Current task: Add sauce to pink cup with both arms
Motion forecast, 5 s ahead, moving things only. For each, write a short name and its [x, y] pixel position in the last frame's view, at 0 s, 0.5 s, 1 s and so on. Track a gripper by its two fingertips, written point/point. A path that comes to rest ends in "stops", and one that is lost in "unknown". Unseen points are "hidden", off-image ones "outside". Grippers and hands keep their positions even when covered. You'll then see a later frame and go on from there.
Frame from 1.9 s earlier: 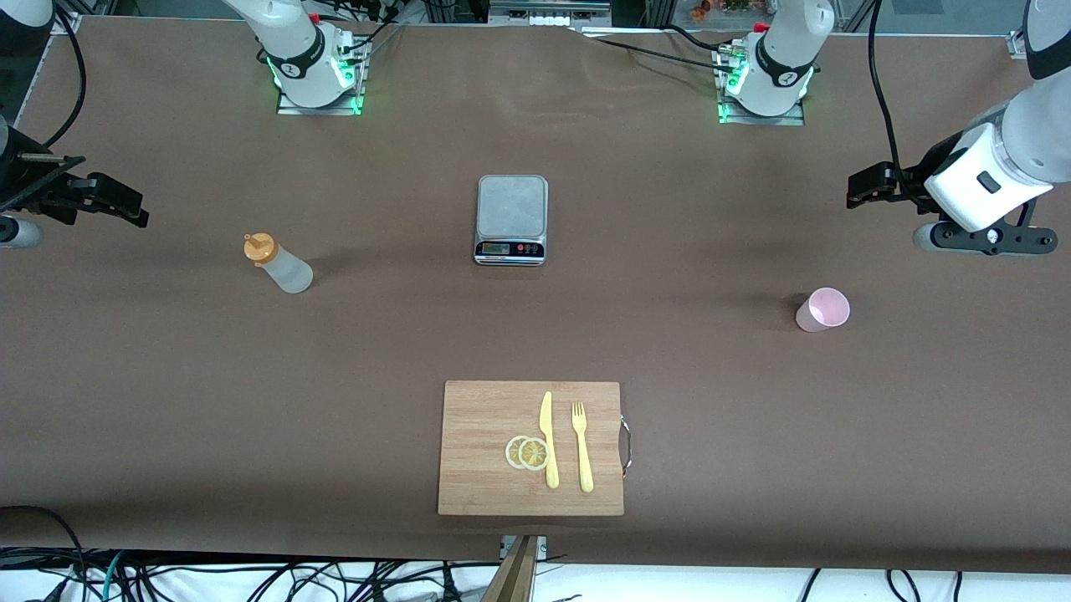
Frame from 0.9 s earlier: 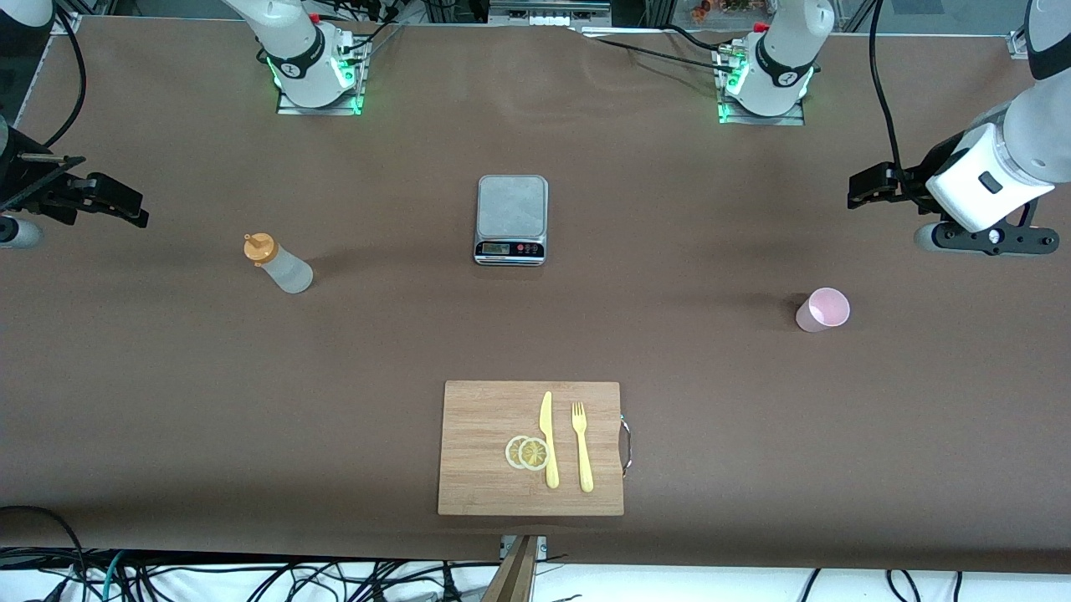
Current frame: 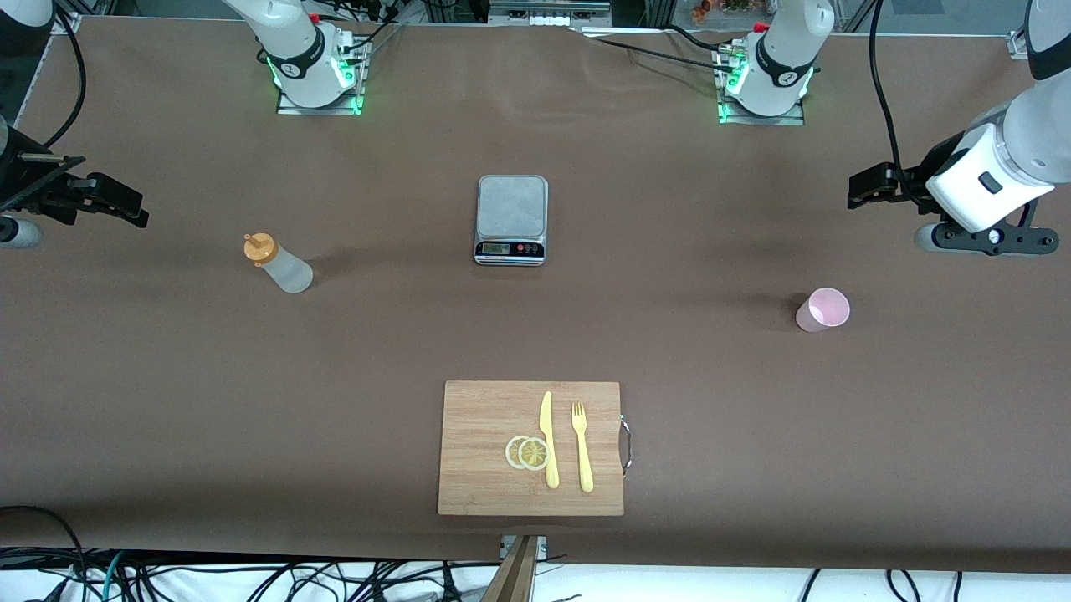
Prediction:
robot's left gripper: [853, 201]/[917, 206] [853, 201]/[917, 206] [853, 201]/[917, 206] [853, 201]/[917, 206] [856, 202]/[920, 206] [859, 203]/[923, 206] [856, 202]/[920, 206] [855, 206]/[919, 210] [863, 234]/[926, 235] [860, 285]/[914, 289] [847, 308]/[896, 311]

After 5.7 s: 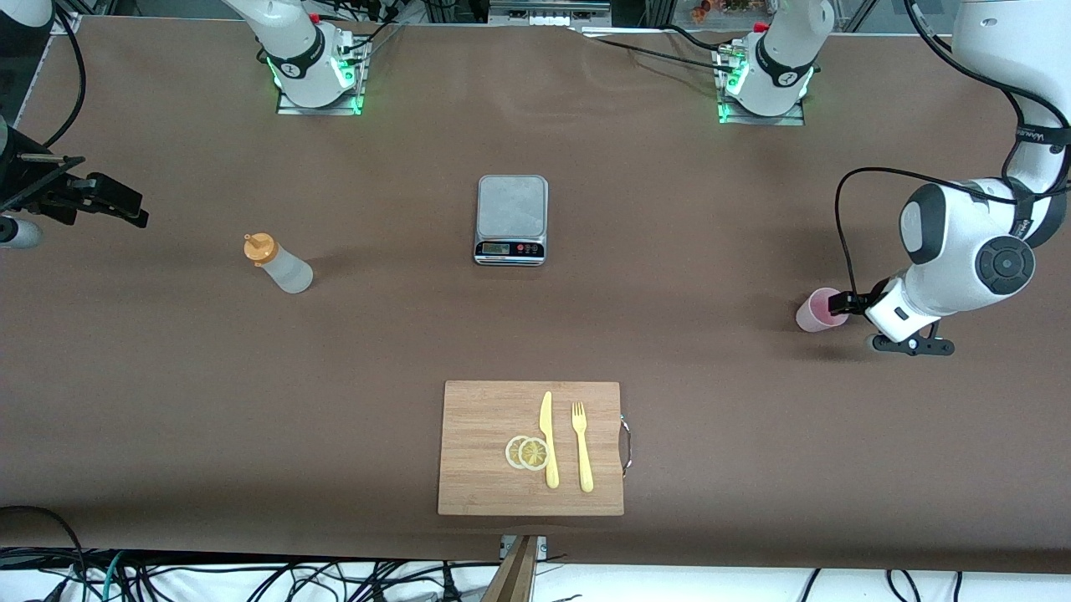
pink cup: [823, 309] [823, 309] [827, 316] [756, 304] [647, 280] hidden hidden hidden hidden hidden [510, 201]
robot's left gripper: [833, 311]/[878, 314] [831, 310]/[863, 312] [845, 313]/[847, 314] [811, 325]/[812, 325] [668, 288]/[670, 288] [562, 233]/[564, 233] [526, 204]/[527, 204] [526, 204]/[528, 204] [522, 200]/[530, 204] [511, 195]/[552, 209] [619, 219]/[678, 226]
robot's right gripper: [76, 219]/[142, 222] [76, 219]/[142, 222] [76, 219]/[142, 222] [76, 219]/[142, 222] [76, 219]/[142, 222] [74, 225]/[139, 229] [104, 246]/[166, 249] [140, 269]/[187, 245] [188, 287]/[203, 242] [239, 287]/[238, 241] [266, 283]/[262, 239]

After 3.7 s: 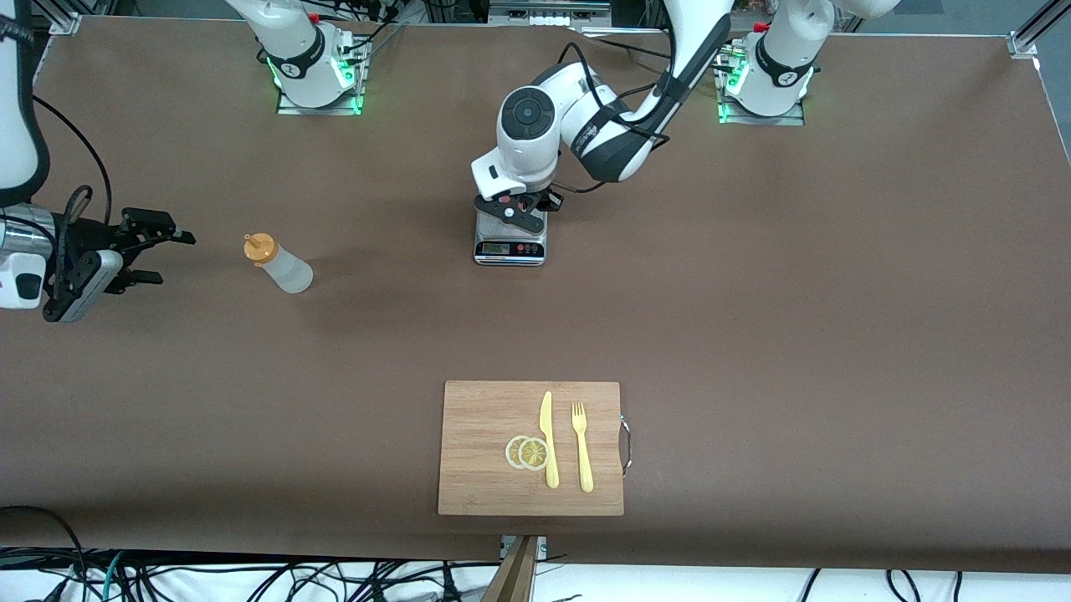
sauce bottle with orange cap: [281, 264] [281, 264] [281, 264] [282, 265] [283, 267] [285, 270] [288, 273] [305, 267] [350, 247] [403, 223] [431, 207]
robot's left gripper: [527, 204]/[529, 205] [510, 198]/[532, 207] [550, 206]/[604, 219] [710, 228]/[772, 230] [886, 226]/[950, 226] [911, 211]/[976, 212] [893, 200]/[959, 204] [885, 197]/[951, 202] stops
robot's right gripper: [162, 277]/[192, 240] [211, 288]/[216, 240] [252, 284]/[249, 240] [273, 280]/[269, 237] [297, 286]/[290, 244] [305, 285]/[298, 248] [312, 272]/[308, 258] [322, 271]/[318, 258] [352, 247]/[350, 234] [393, 228]/[393, 215] [416, 214]/[416, 201]

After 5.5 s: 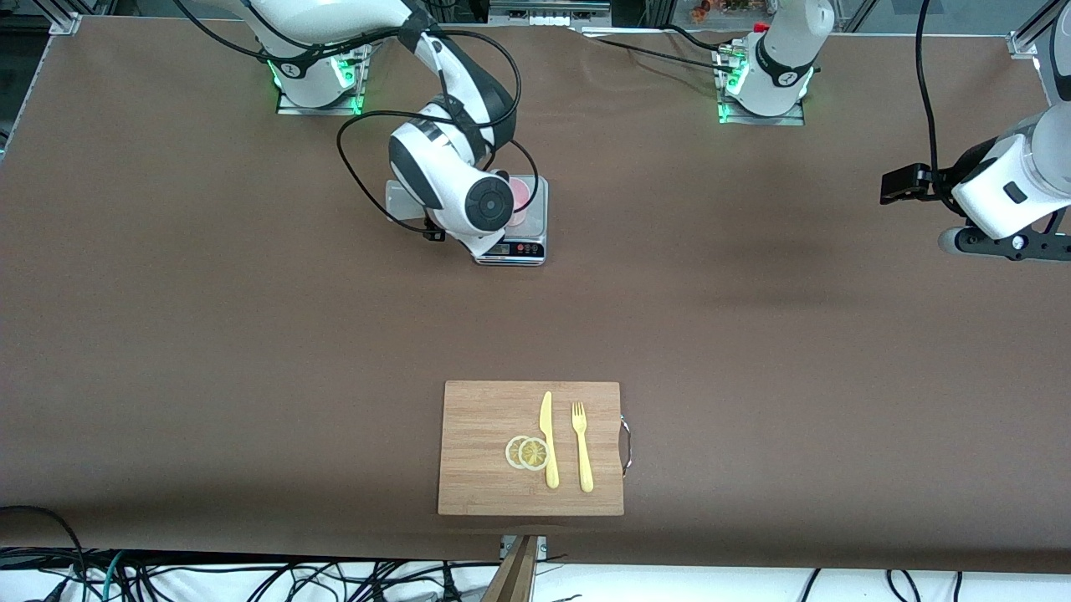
sauce bottle with orange cap: [440, 197] [445, 194] [444, 197] [444, 200] [418, 238] [340, 270] [297, 264] stops
robot's right gripper: [425, 209]/[426, 196] [428, 204]/[429, 190] [429, 203]/[429, 190] [427, 210]/[427, 196] [415, 244]/[414, 230] [351, 278]/[348, 266] [320, 264]/[315, 252] [317, 258]/[313, 248] [308, 272]/[297, 238] [255, 276]/[238, 235] [203, 278]/[200, 227]

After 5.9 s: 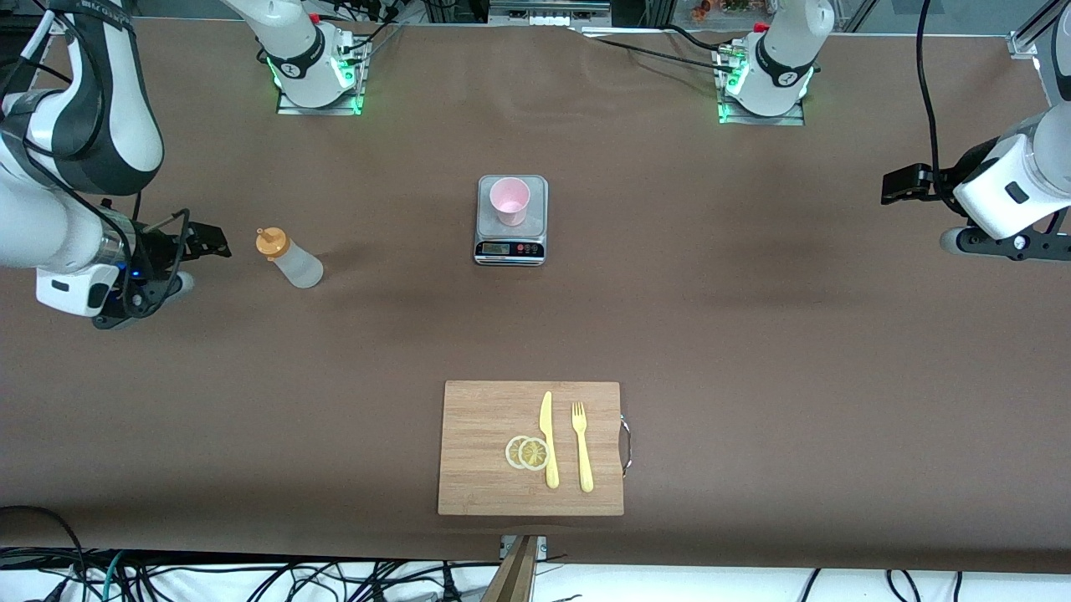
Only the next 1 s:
robot's right gripper: [176, 278]/[224, 252] [129, 256]/[188, 256] [64, 215]/[130, 220]

